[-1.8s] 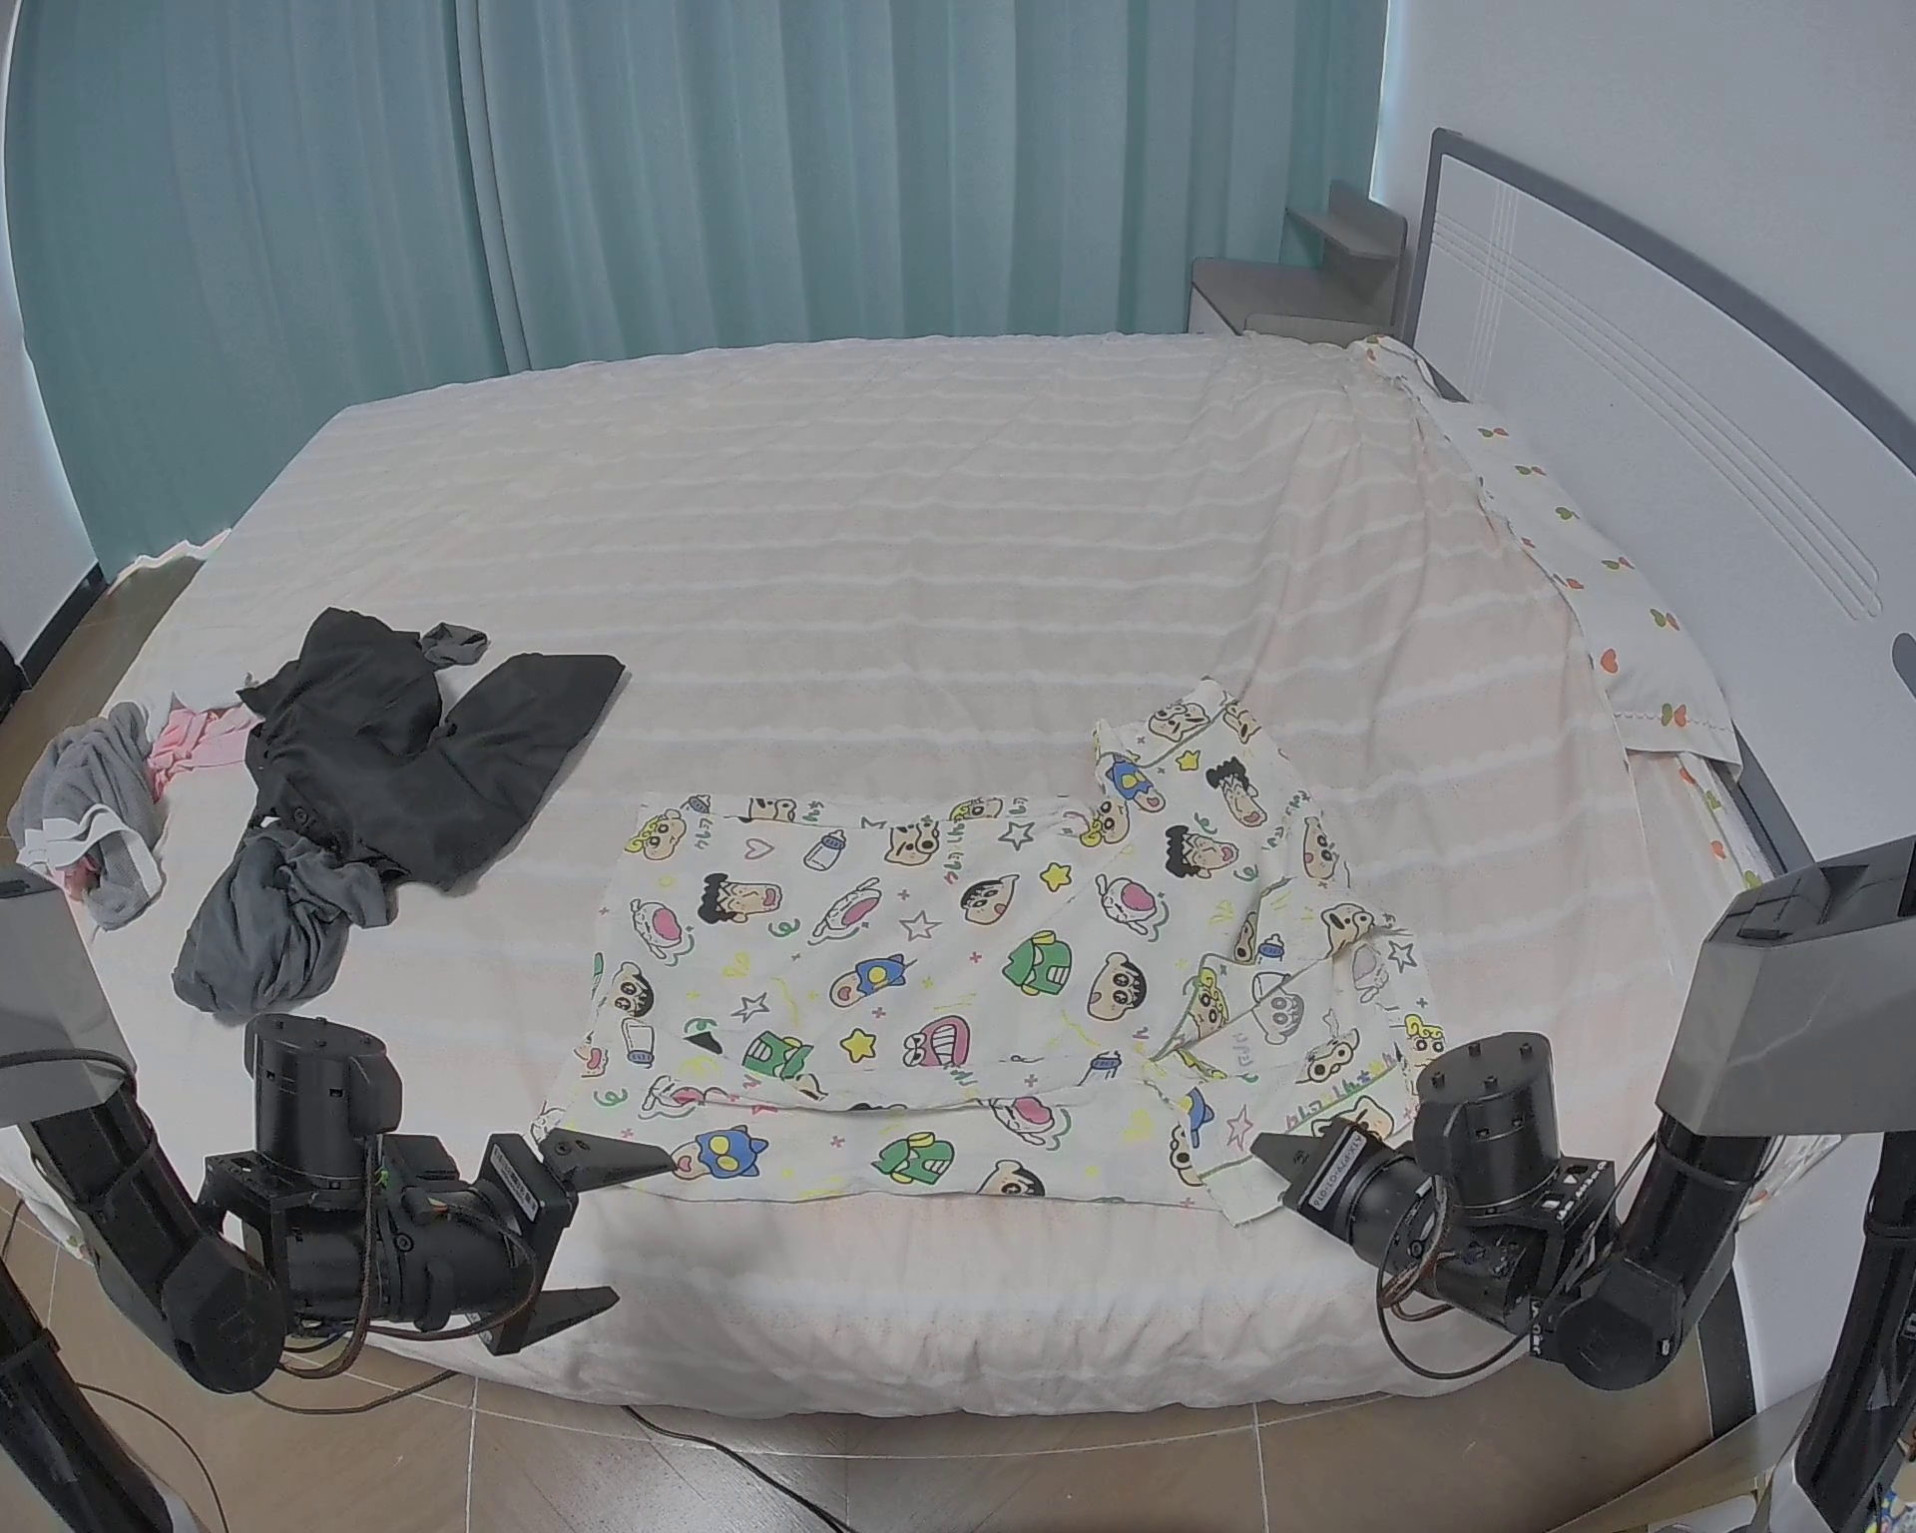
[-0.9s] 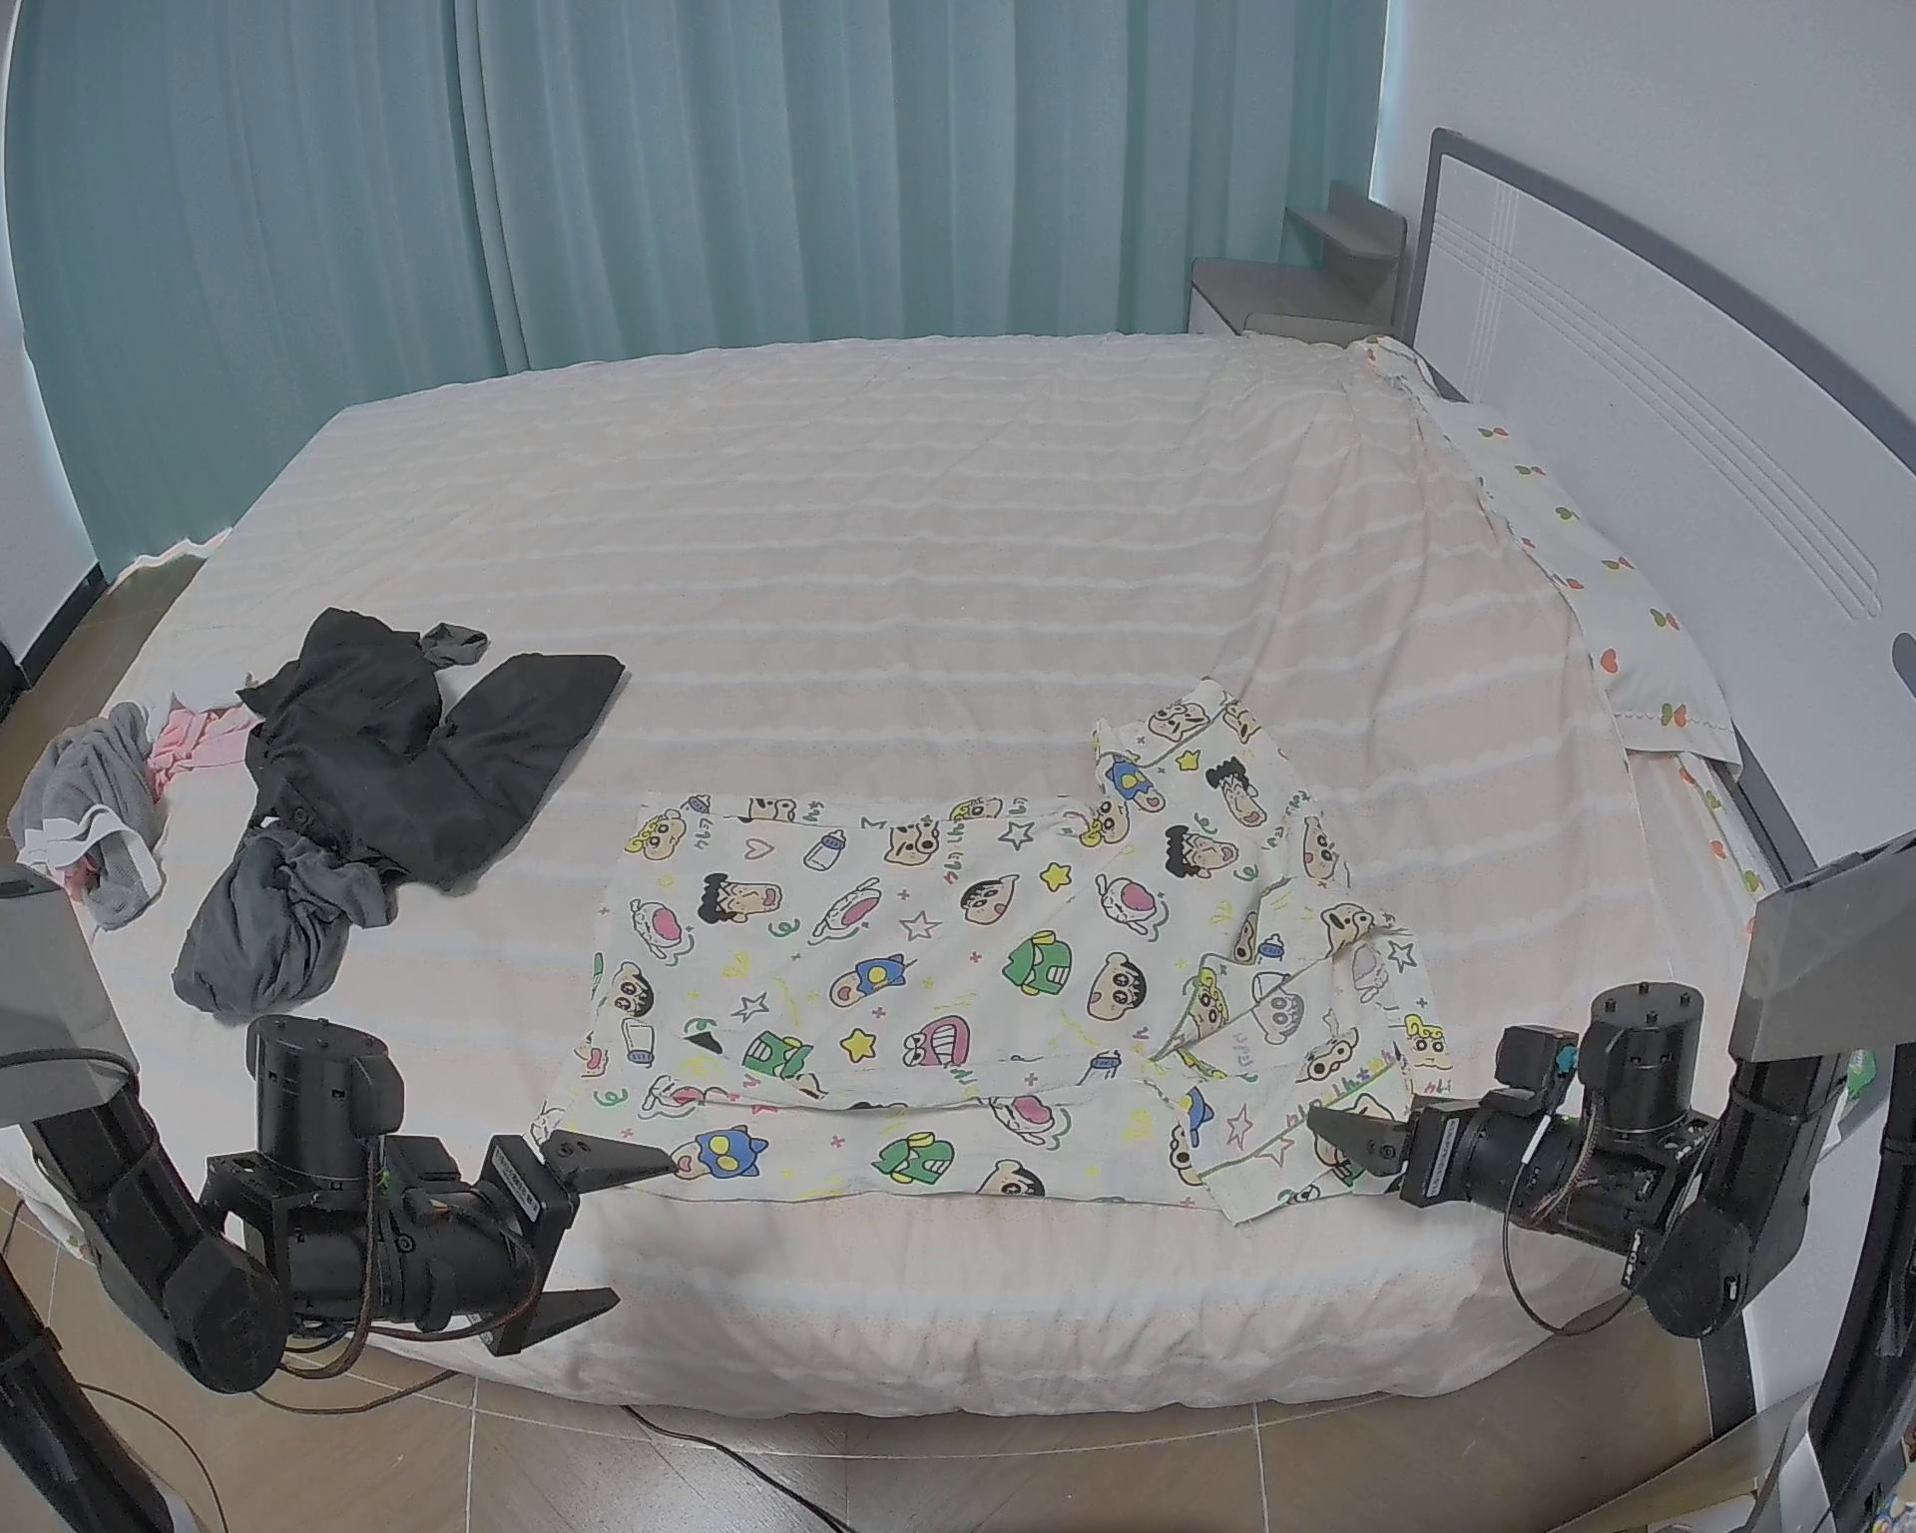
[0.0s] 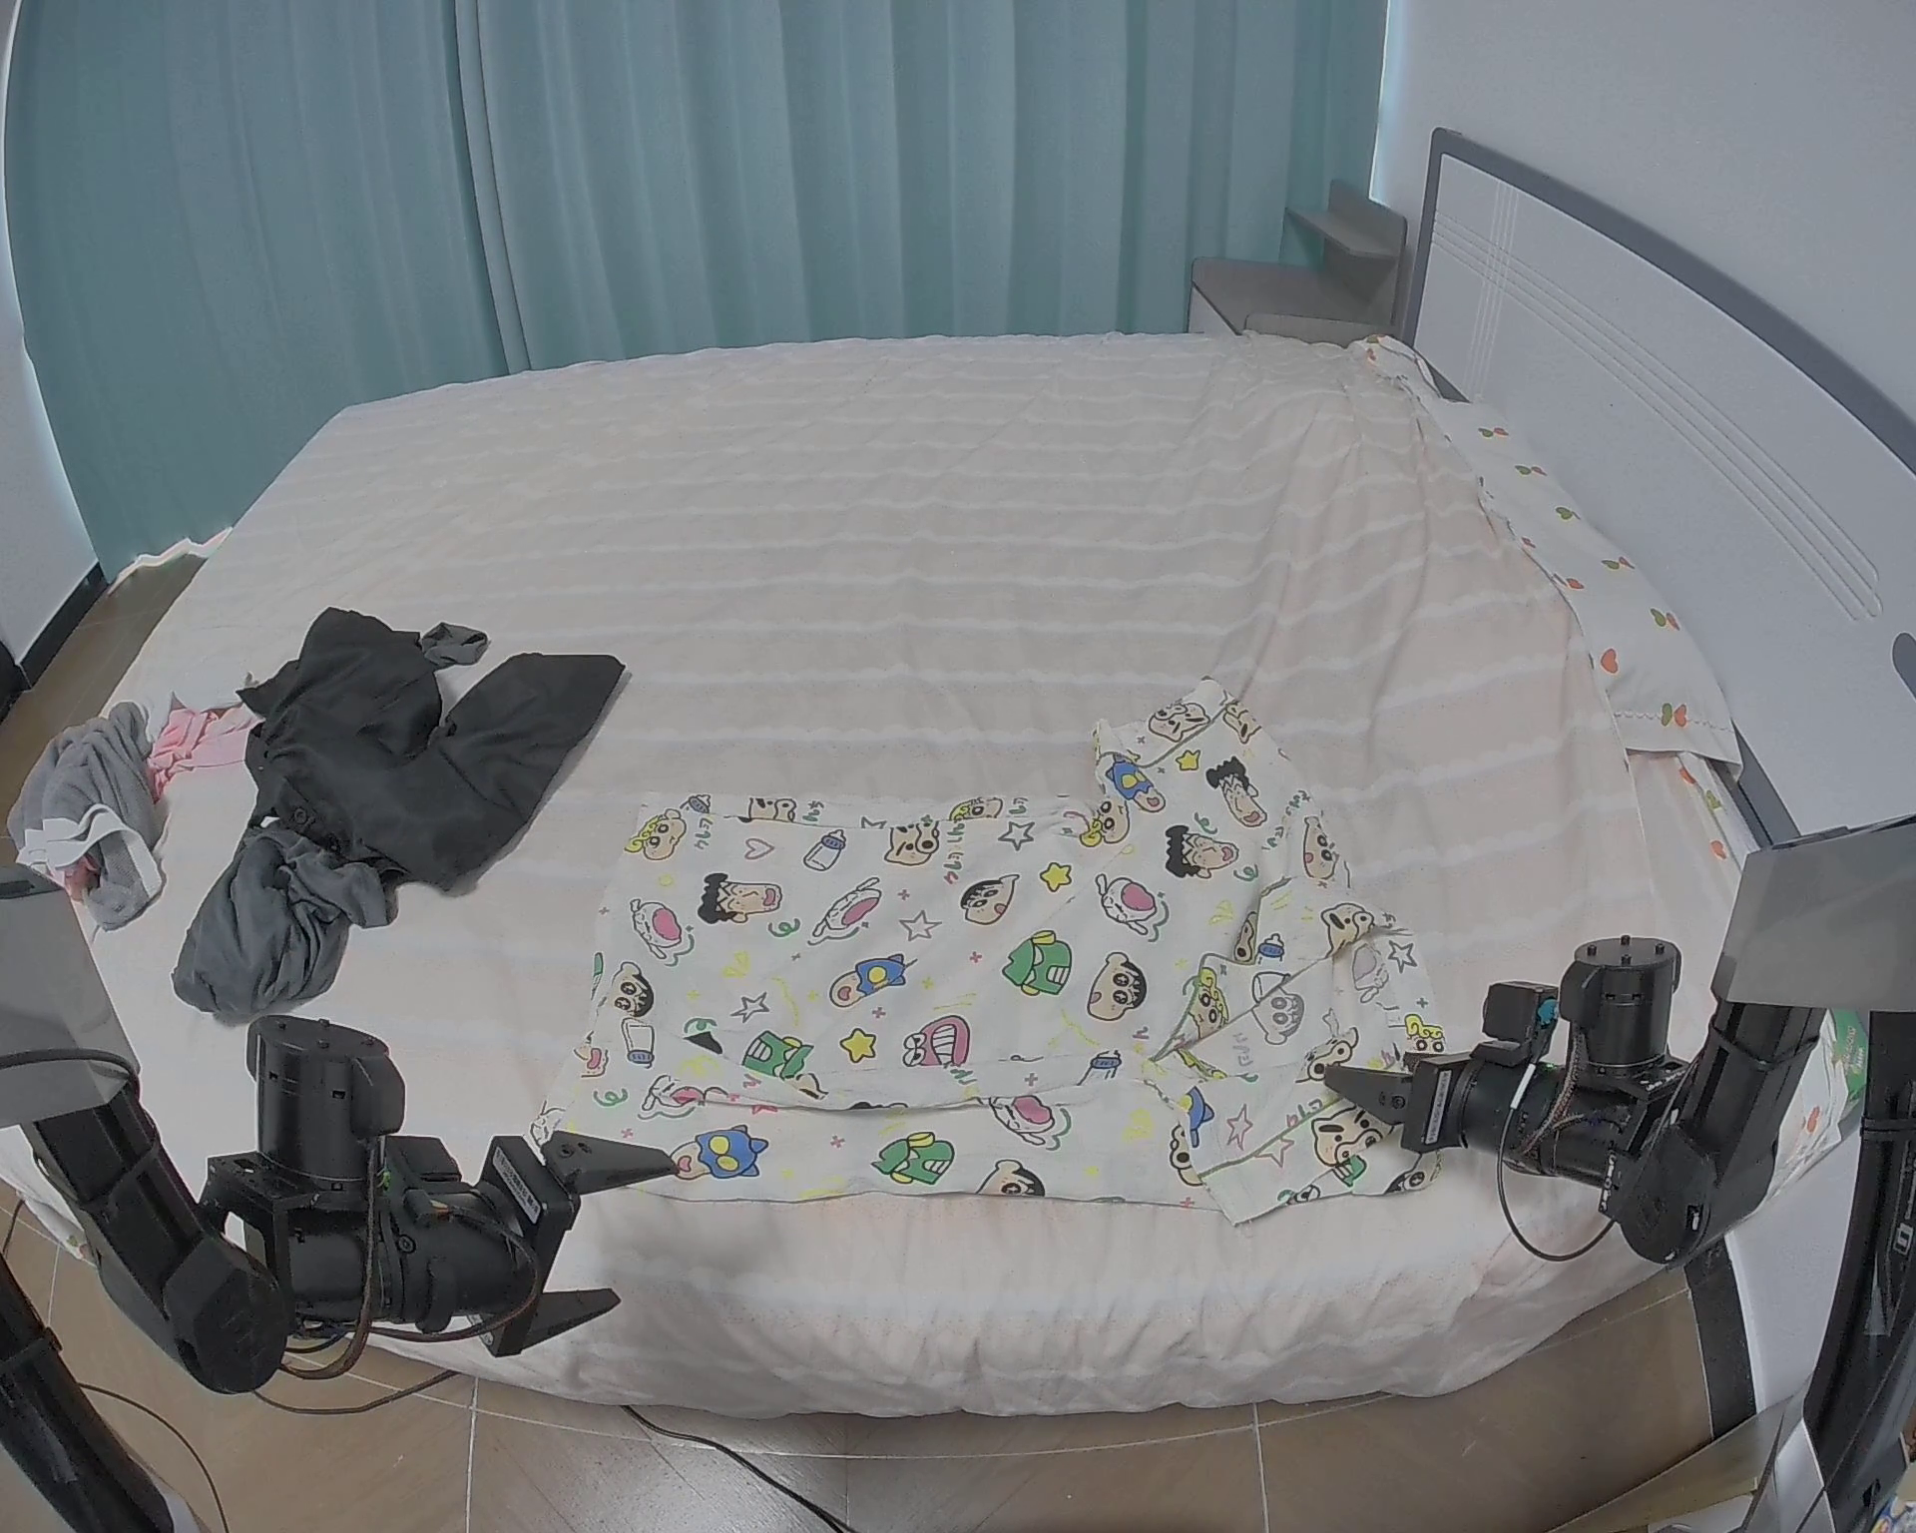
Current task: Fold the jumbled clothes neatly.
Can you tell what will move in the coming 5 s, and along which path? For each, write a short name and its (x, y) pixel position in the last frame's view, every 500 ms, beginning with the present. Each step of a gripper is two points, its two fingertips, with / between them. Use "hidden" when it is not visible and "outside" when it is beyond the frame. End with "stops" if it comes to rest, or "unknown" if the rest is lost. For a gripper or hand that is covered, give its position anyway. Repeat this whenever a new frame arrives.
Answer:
white cartoon-print pajama shirt: (1012, 988) (1012, 988) (1012, 991) (1012, 991) (1012, 991) (1012, 991) (1012, 996) (1014, 1071) (1019, 1156) (1021, 1193) (1023, 1218)
robot's left gripper: (613, 1290)/(665, 1164) (613, 1290)/(665, 1164) (613, 1291)/(665, 1165) (613, 1291)/(665, 1165) (614, 1291)/(666, 1165) (616, 1290)/(668, 1163) (616, 1290)/(666, 1161) (588, 1321)/(632, 1191) (579, 1315)/(621, 1184) (578, 1315)/(620, 1183) (563, 1270)/(604, 1138)
robot's right gripper: (1329, 1056)/(1406, 1046) (1370, 1079)/(1375, 1078) (1387, 1097)/(1392, 1096) (1361, 1133)/(1449, 1137) (1343, 1066)/(1437, 1076) (1310, 1030)/(1395, 1062) (1432, 982)/(1490, 1061) (1457, 1000)/(1505, 1086) (1471, 992)/(1524, 1079) (1480, 981)/(1536, 1068) (1492, 966)/(1554, 1047)

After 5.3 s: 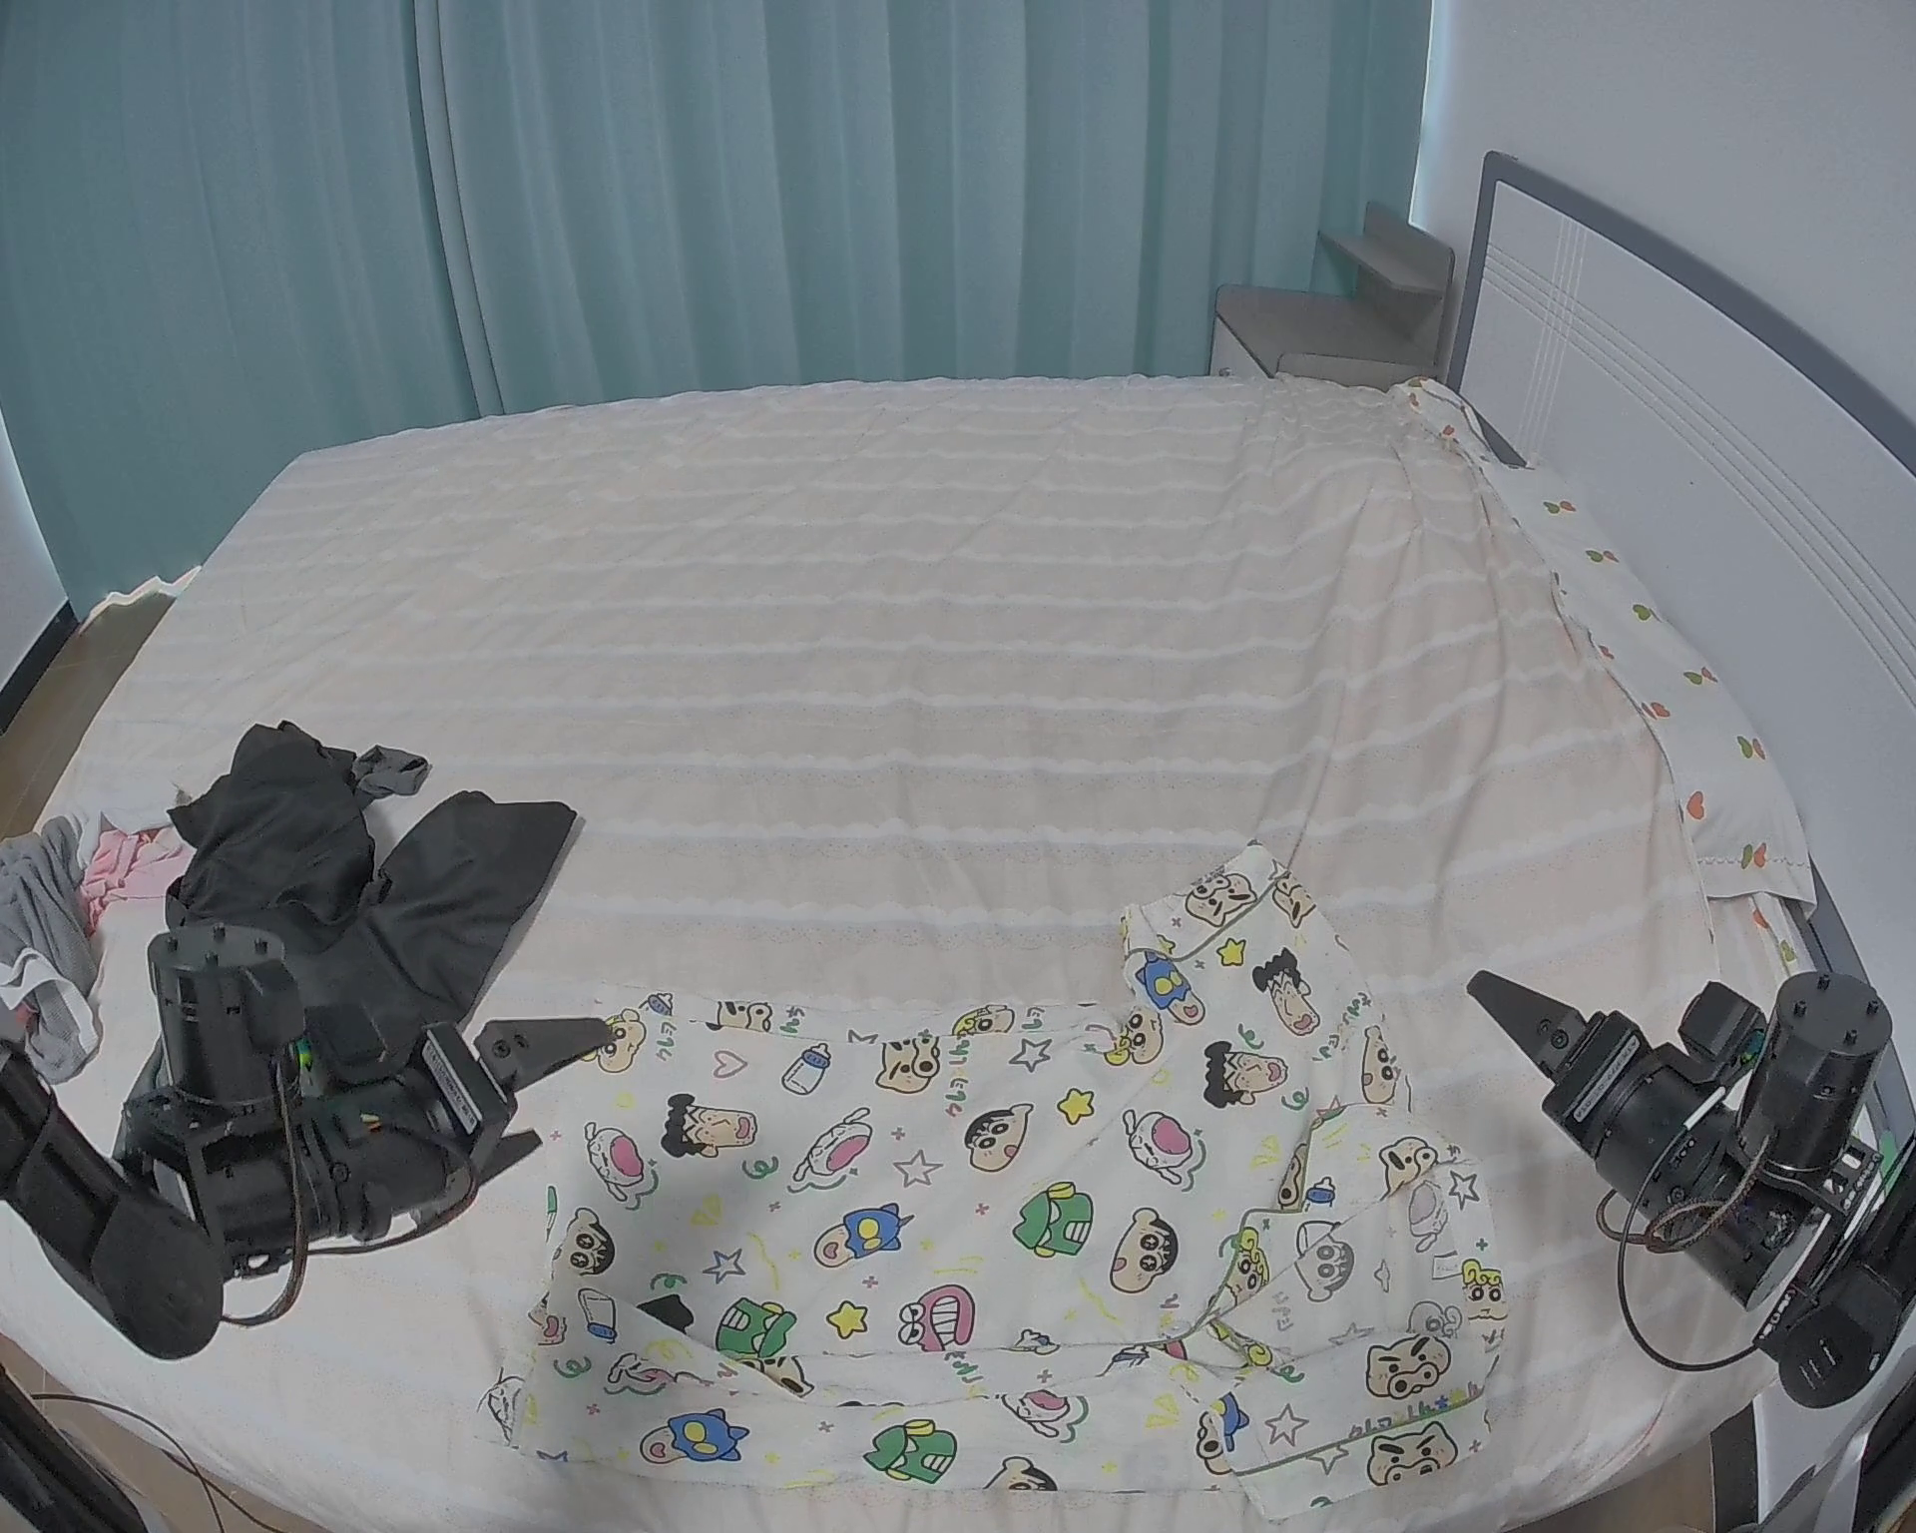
robot's left gripper: (532, 1136)/(597, 1031) (521, 1048)/(627, 1003) (542, 1055)/(646, 1011) (568, 1034)/(670, 992) (625, 1025)/(669, 1007) (625, 1001)/(629, 999) (591, 978)/(596, 975) (592, 979)/(596, 976) (598, 982)/(602, 979) (604, 982)/(608, 979) (586, 957)/(591, 954)
robot's right gripper: (1485, 968)/(1550, 1045) (1473, 977)/(1539, 1053) (1448, 1004)/(1519, 1075) (1427, 1020)/(1502, 1089) (1413, 1029)/(1491, 1090) (1341, 948)/(1434, 979) (1255, 895)/(1347, 907) (1242, 923)/(1331, 927) (1231, 943)/(1314, 947) (1272, 944)/(1275, 944) (1300, 881)/(1303, 882)

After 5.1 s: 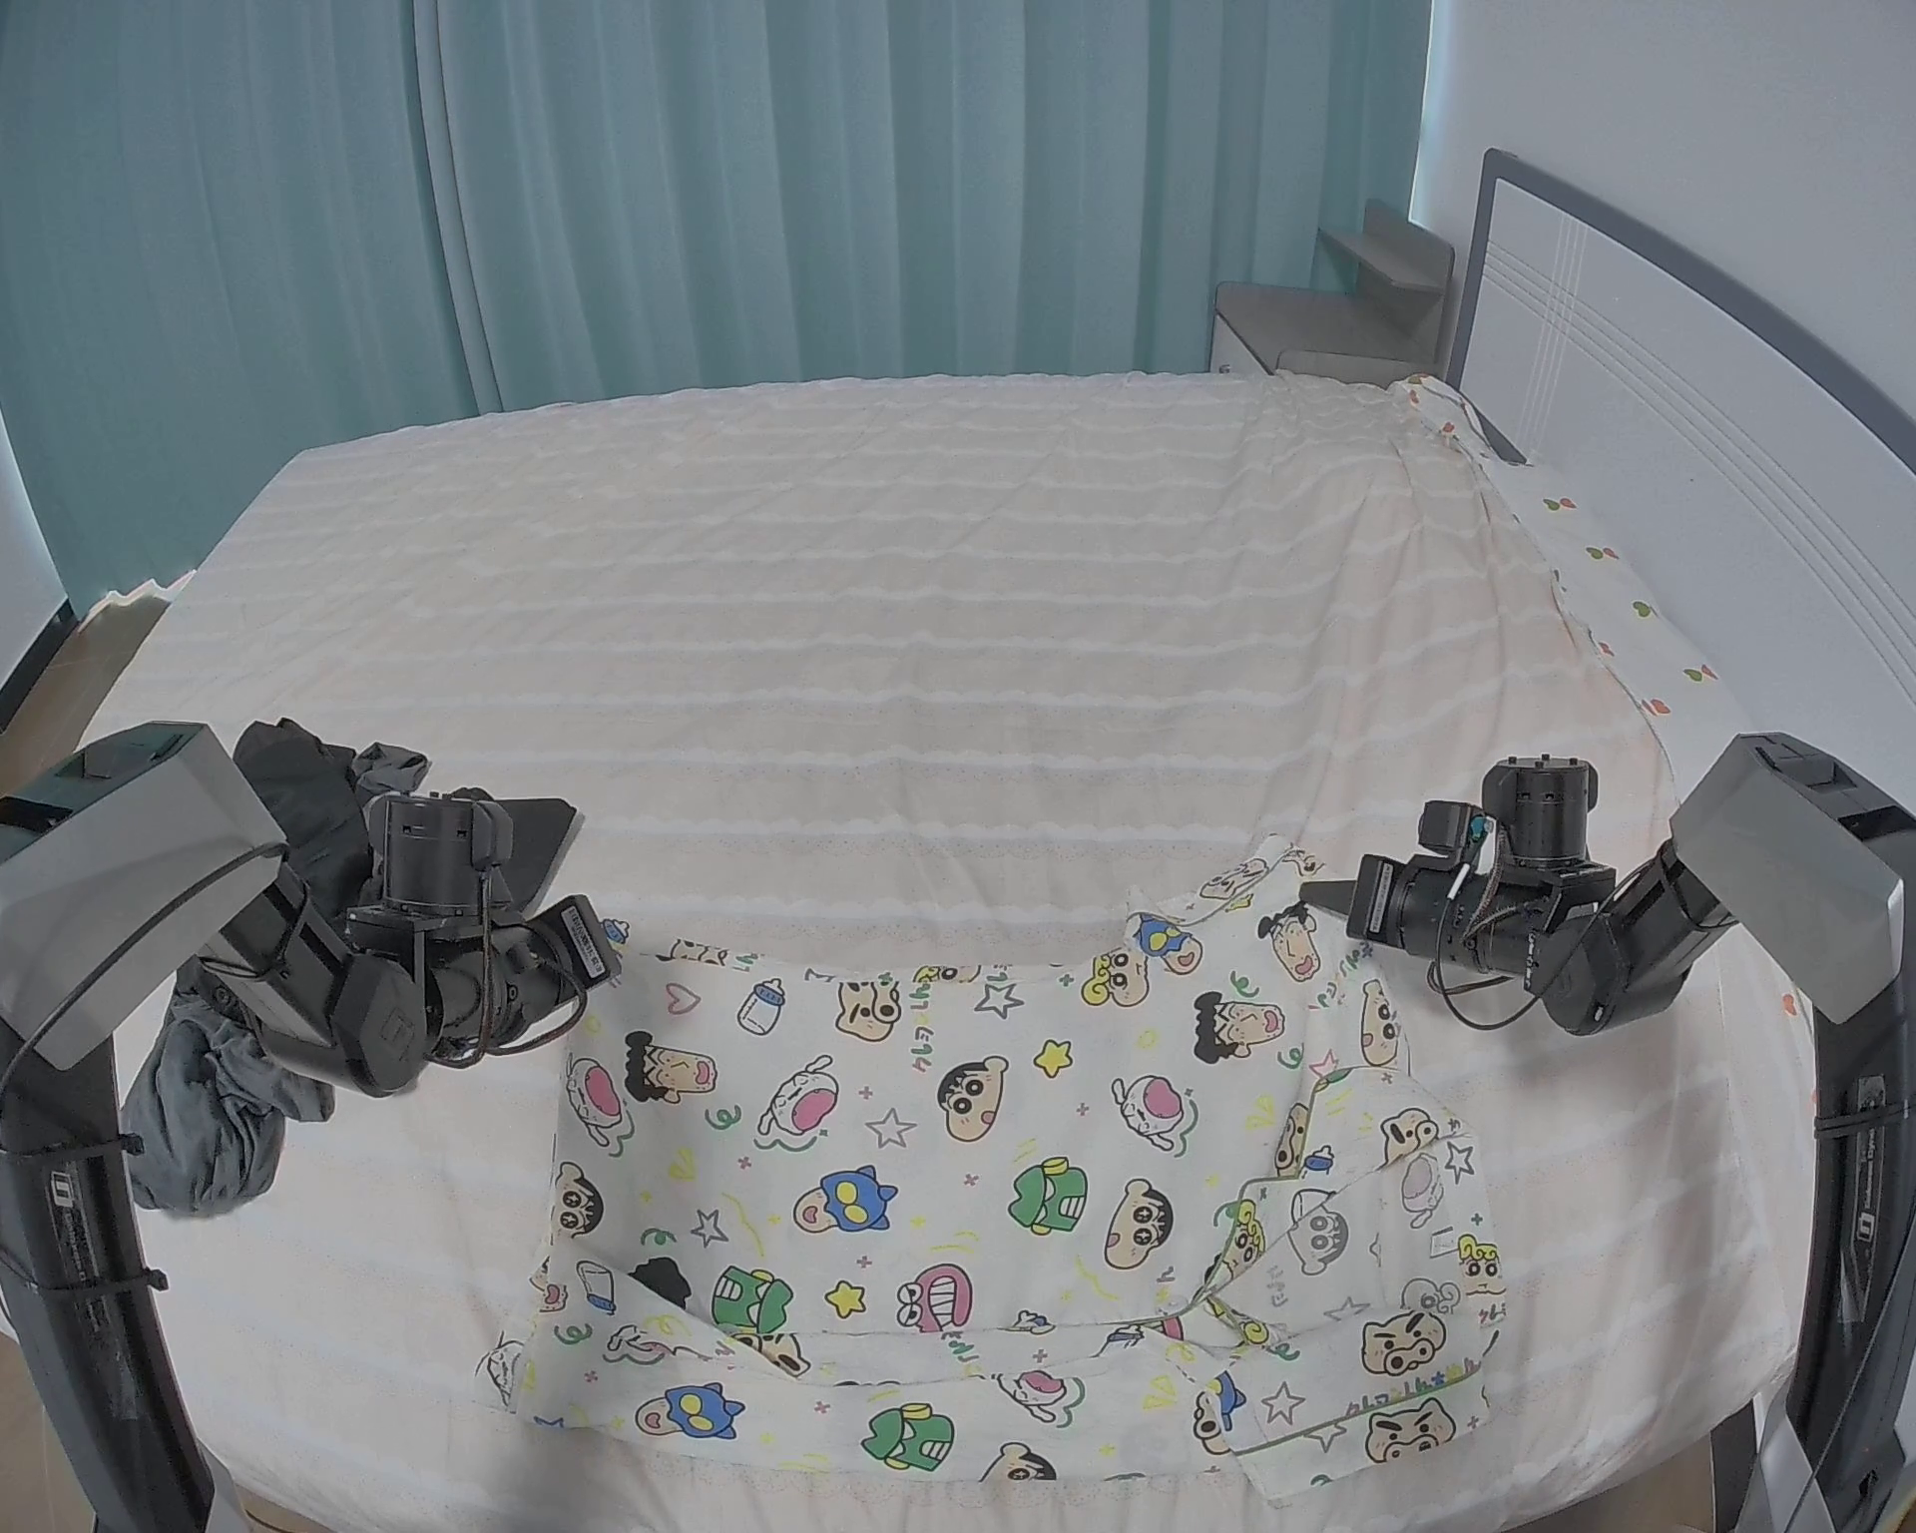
white cartoon-print pajama shirt: (1021, 1207) (1018, 1198) (1014, 1207) (1010, 1242) (1006, 1290) (1006, 1301) stops
robot's left gripper: (584, 951)/(589, 949) (578, 938)/(583, 935) (574, 948)/(579, 945) (554, 1001)/(559, 999) (559, 1128)/(565, 1126) (560, 1209)/(566, 1207) (571, 1217)/(576, 1215) (534, 1264)/(634, 1232) (499, 1213)/(593, 1147) (502, 1183)/(524, 1057) (503, 1264)/(504, 1155)
robot's right gripper: (1305, 876)/(1309, 877) (1324, 883)/(1327, 883) (1355, 918)/(1358, 919) (1387, 1011)/(1390, 1011) (1392, 1136)/(1395, 1134) (1401, 1209)/(1403, 1207) (1398, 1238)/(1401, 1237) (1383, 1264)/(1421, 1243) (1430, 1227)/(1496, 1191) (1471, 1115)/(1527, 1101) (1285, 1071)/(1348, 1084)

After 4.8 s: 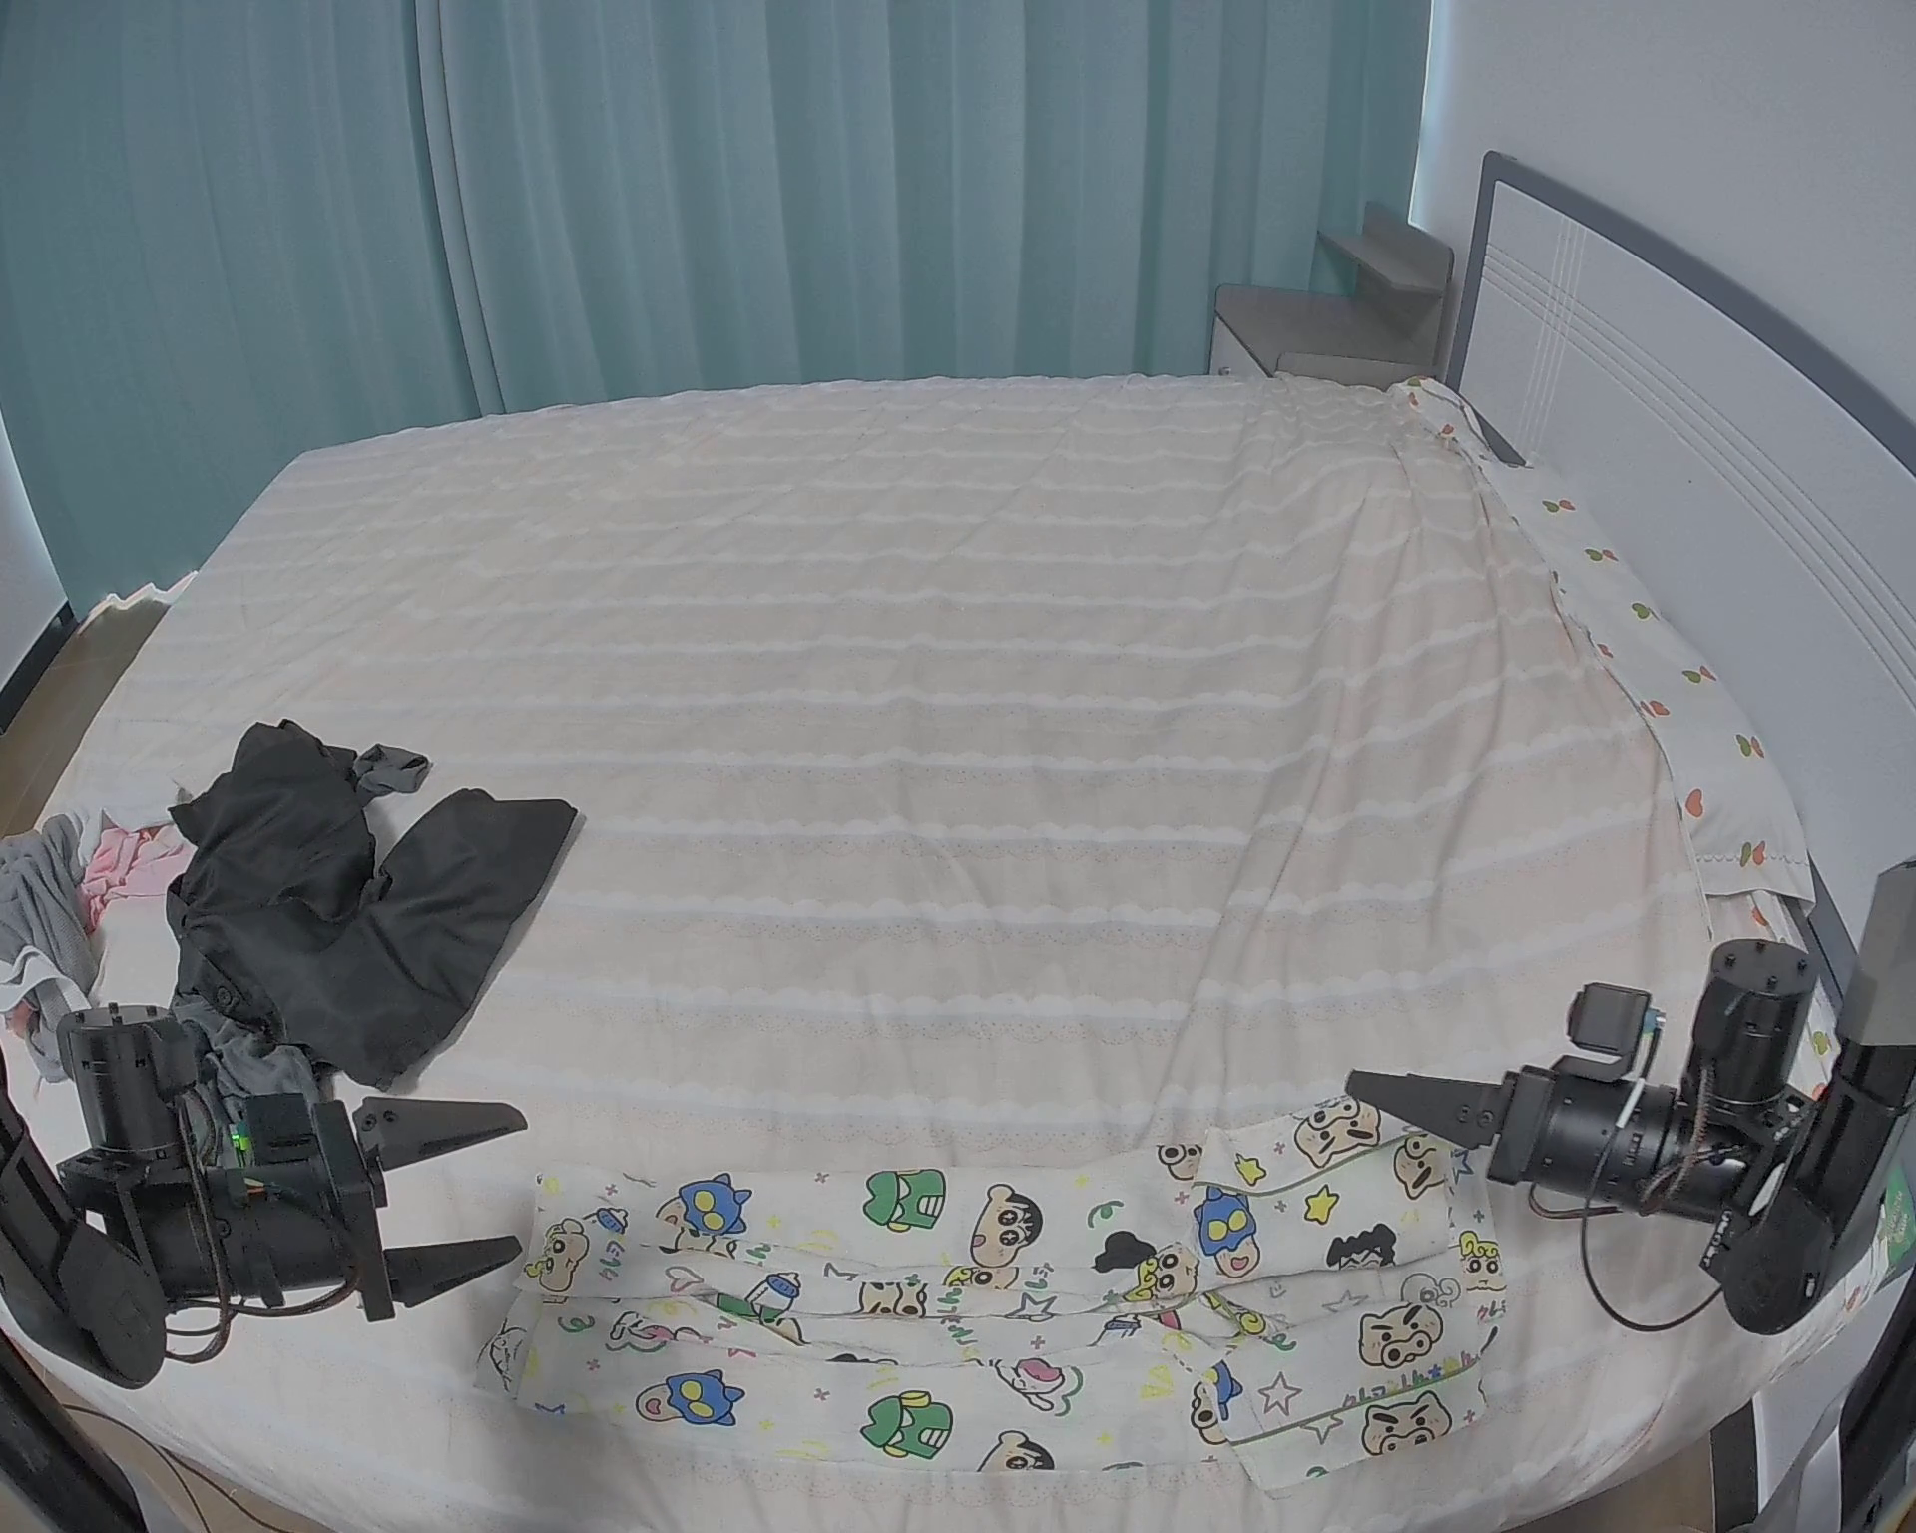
white cartoon-print pajama shirt: (1006, 1306) (1006, 1306) (1006, 1306) (1006, 1306) (1006, 1306) (1006, 1306) (1006, 1306) (1006, 1306) (1009, 1261) (1032, 1198) (1045, 1175)
robot's left gripper: (508, 1238)/(506, 1119) (505, 1286)/(506, 1178) (507, 1294)/(509, 1185) (507, 1296)/(509, 1187) (508, 1296)/(511, 1189) (508, 1296)/(511, 1190) (492, 1286)/(508, 1183) (444, 1242)/(518, 1147) (475, 1201)/(553, 1098) (466, 1146)/(543, 1037) (503, 1108)/(583, 989)
robot's right gripper: (1357, 1066)/(1411, 1069) (1259, 1105)/(1329, 1128) (1288, 1108)/(1355, 1142) (1211, 1104)/(1283, 1121) (1155, 1175)/(1234, 1188) (1272, 1088)/(1341, 1116) (1333, 1107)/(1399, 1146) (1428, 1056)/(1475, 1135) (1455, 1043)/(1495, 1129) (1460, 1036)/(1497, 1120) (1444, 1054)/(1485, 1137)

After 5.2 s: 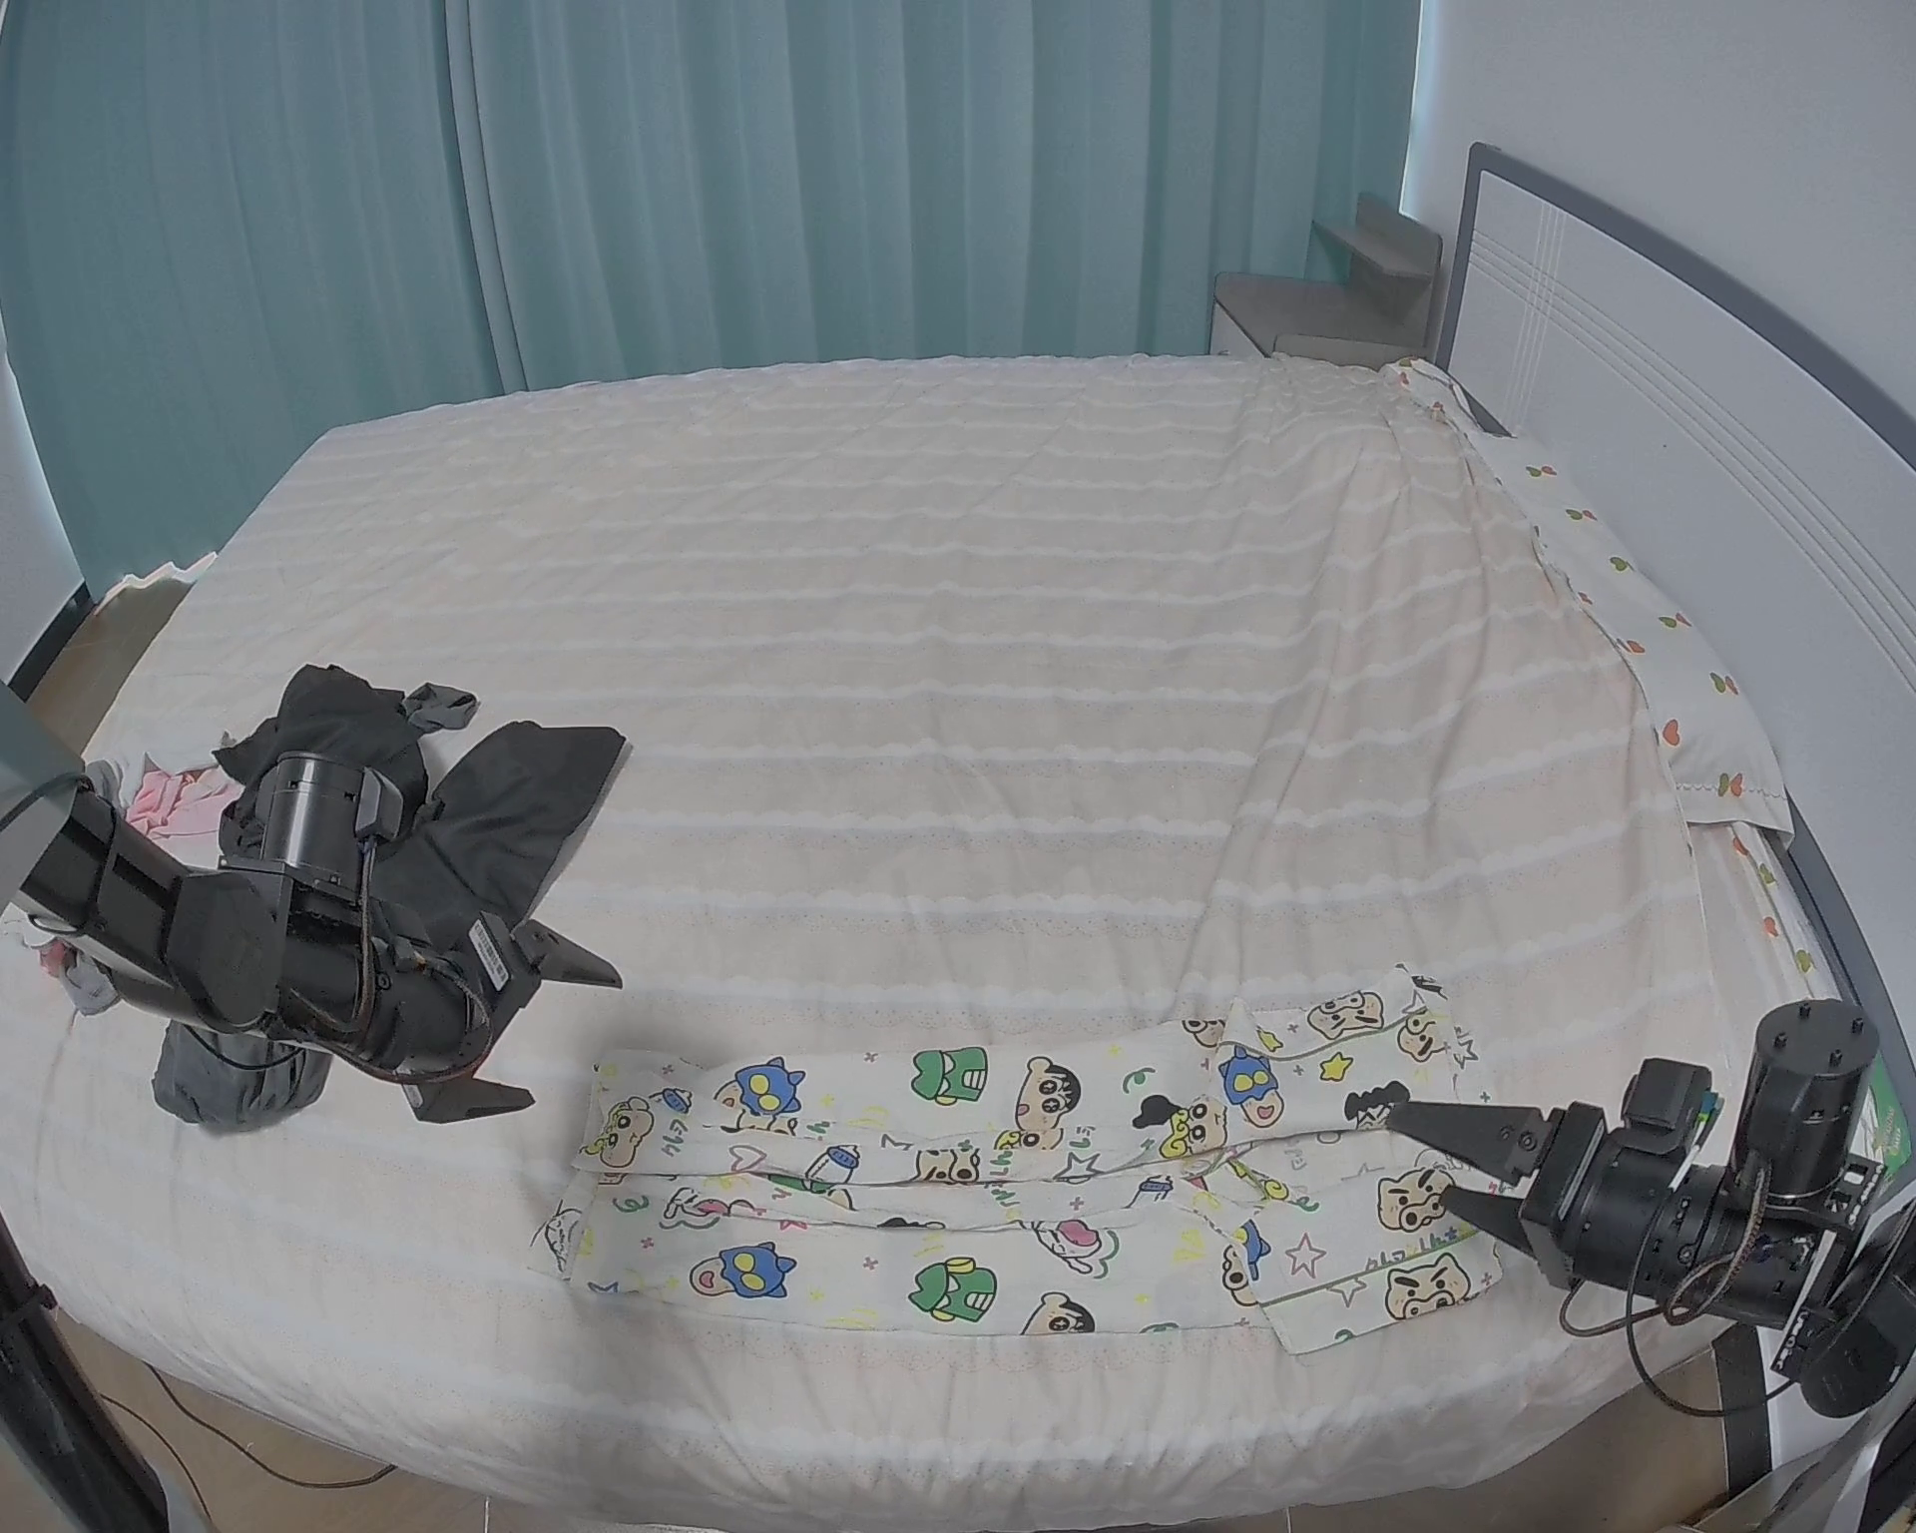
robot's left gripper: (525, 1090)/(605, 977) (534, 1154)/(630, 1061) (568, 1120)/(655, 1024) (624, 1092)/(635, 1080) (613, 1067)/(616, 1063) (618, 1059)/(623, 1055) (563, 1091)/(662, 1020) (543, 1132)/(657, 1095) (506, 1172)/(624, 1138) (457, 1155)/(571, 1105) (495, 1103)/(610, 1054)
robot's right gripper: (1403, 1098)/(1450, 1176) (1342, 1171)/(1403, 1248) stops

